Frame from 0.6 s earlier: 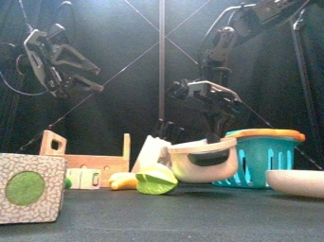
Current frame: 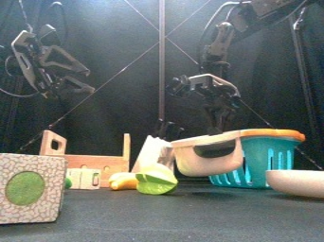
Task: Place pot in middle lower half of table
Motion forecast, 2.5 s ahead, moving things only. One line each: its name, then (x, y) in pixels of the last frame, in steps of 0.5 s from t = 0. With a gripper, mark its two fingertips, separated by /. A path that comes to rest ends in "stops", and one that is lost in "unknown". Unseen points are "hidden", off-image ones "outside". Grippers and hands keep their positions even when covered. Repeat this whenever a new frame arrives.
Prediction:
cream pot with black handles: (208, 154) (209, 147) (207, 142) (198, 132) (182, 147) (168, 164)
right gripper: (215, 140)/(220, 139) (215, 134)/(220, 133) (215, 130)/(219, 129) (209, 122)/(214, 121) (196, 133)/(201, 132) (185, 147)/(190, 146)

